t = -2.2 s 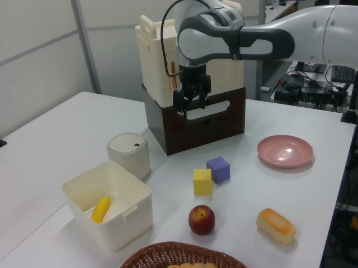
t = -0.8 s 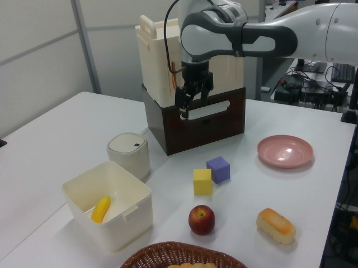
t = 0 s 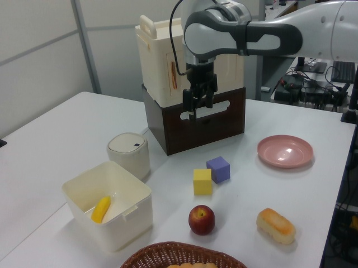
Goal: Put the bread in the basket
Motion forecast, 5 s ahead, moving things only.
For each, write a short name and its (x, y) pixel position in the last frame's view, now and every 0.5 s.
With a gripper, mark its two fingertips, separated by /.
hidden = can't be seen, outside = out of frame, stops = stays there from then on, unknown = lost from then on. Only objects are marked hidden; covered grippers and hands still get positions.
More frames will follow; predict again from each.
gripper: (209, 108)/(193, 120) (220, 116)/(209, 130) (235, 129)/(228, 145) (256, 150)/(251, 165) (263, 170)/(259, 186) (262, 195)/(260, 213) (263, 201)/(261, 219) (265, 211)/(265, 218) (265, 214)/(265, 214) (262, 203)/(262, 209) (235, 150)/(229, 171)

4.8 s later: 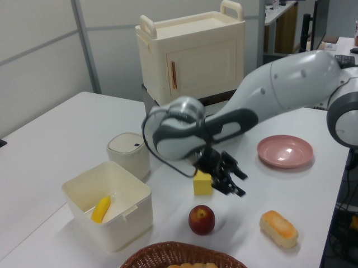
golden bread roll: (279, 229) (279, 229) (279, 229) (279, 229) (279, 229) (279, 229) (279, 229) (279, 229) (273, 226) (250, 207) (211, 200)
gripper: (246, 180)/(244, 195) (229, 126)/(220, 146) (248, 126)/(238, 145) (261, 145)/(253, 165) (267, 169)/(260, 190) (266, 187)/(261, 208) (267, 199)/(263, 220) (270, 208)/(266, 230) (267, 217)/(265, 224) (247, 198)/(246, 201) (206, 188)/(205, 191)

